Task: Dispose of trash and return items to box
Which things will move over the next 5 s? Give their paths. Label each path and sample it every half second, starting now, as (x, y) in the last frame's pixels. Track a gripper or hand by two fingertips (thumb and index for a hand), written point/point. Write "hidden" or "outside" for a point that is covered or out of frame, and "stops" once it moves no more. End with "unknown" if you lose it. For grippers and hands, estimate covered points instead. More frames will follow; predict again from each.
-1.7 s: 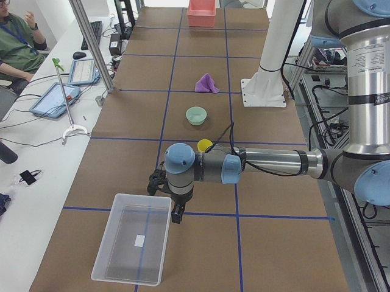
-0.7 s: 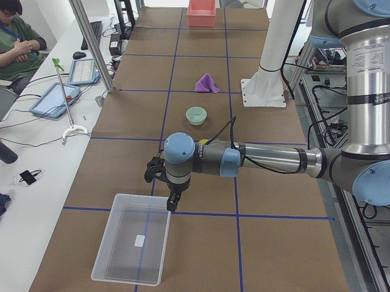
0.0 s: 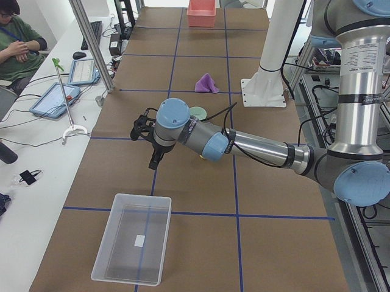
yellow cup: (205, 149) (205, 149) (205, 149) (205, 149) (205, 149) (205, 149) (204, 146) (194, 148) (174, 158) (149, 179) (141, 198)
left gripper: (152, 169)/(155, 163) (165, 167)/(168, 162) (177, 165)/(180, 160) (190, 163)/(192, 159) (196, 162)/(197, 158) (201, 161)/(202, 158) (200, 157)/(201, 154) (189, 159)/(190, 157) (169, 167)/(170, 165) (137, 188)/(139, 186) (125, 210)/(127, 207)
right gripper: outside outside outside (194, 7)/(194, 6) (194, 8)/(194, 6) (194, 8)/(194, 7) (194, 8)/(194, 7) (192, 10)/(193, 9) (189, 14)/(190, 13) (188, 26)/(189, 24) (189, 33)/(189, 32)

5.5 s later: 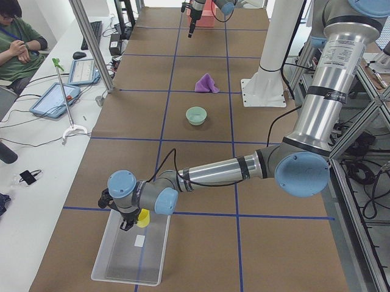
light green bowl: (196, 116) (196, 116) (196, 116) (196, 116) (196, 116) (196, 116) (196, 115) (196, 114) (194, 114) (177, 128) (160, 146)
left gripper: (124, 230)/(126, 228) (128, 230)/(130, 228) (126, 227)/(129, 223) (127, 201)/(130, 195) (140, 168)/(143, 162) (175, 139)/(176, 134) (190, 126)/(191, 123) (194, 123)/(194, 121) (195, 123)/(196, 121) (175, 138)/(176, 137) (155, 159)/(156, 157)

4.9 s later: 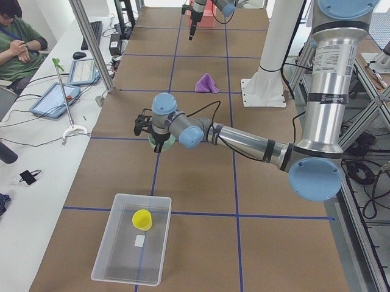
light green bowl: (161, 140) (149, 190) (137, 240) (133, 255) (132, 257) stops
purple cloth: (206, 85) (206, 85) (206, 85) (206, 85) (206, 85) (206, 85) (206, 85) (206, 84) (206, 84) (206, 84) (200, 75)
left gripper: (157, 153)/(158, 151) (138, 207)/(139, 205) (119, 262)/(121, 259) (111, 269)/(114, 265) (108, 260)/(111, 253) (108, 236)/(111, 228) (136, 206)/(138, 199) (151, 201)/(152, 194) (158, 201)/(159, 194) (165, 201)/(167, 194) (171, 208)/(172, 201)
right gripper: (190, 40)/(191, 38) (191, 42)/(191, 40) (191, 43)/(192, 42) (192, 44)/(192, 43) (192, 45)/(192, 43) (194, 48)/(194, 47) (201, 55)/(202, 53) (204, 61)/(205, 60) (205, 67)/(206, 66) (207, 73)/(207, 72) (202, 66)/(202, 64)

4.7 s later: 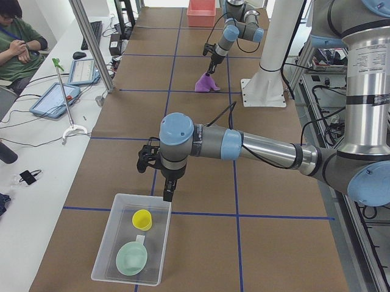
purple cloth: (206, 84) (197, 71) (187, 46) (184, 26) (189, 14) (196, 4) (204, 6) (204, 10) (204, 13) stops
left gripper: (167, 201)/(169, 194) (173, 212)/(174, 204) (178, 217)/(179, 210) (180, 219)/(181, 212) (179, 218)/(181, 211) (178, 217)/(180, 210) (177, 217)/(179, 209) (178, 217)/(180, 210) stops
right gripper: (207, 75)/(208, 74) (199, 61)/(200, 60) (187, 36)/(188, 35) (180, 21)/(181, 20) outside outside outside outside outside outside outside

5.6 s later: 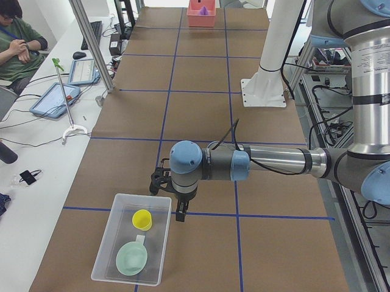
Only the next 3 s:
left gripper: (180, 221)/(182, 214) (179, 221)/(181, 213) (179, 219)/(181, 212) (165, 209)/(167, 202) (151, 209)/(154, 202) (138, 216)/(141, 209) (129, 220)/(133, 214)
right gripper: (200, 2)/(200, 1) (200, 2)/(200, 1) (200, 2)/(200, 1) (198, 2)/(198, 0) (195, 3)/(195, 2) (191, 7)/(191, 6) (188, 9)/(189, 8)
hand on the left: (23, 41)/(27, 47) (17, 34)/(17, 32) (12, 27)/(7, 19) (17, 32)/(18, 33) (19, 36)/(23, 41) (21, 39)/(25, 44) (22, 41)/(26, 46)

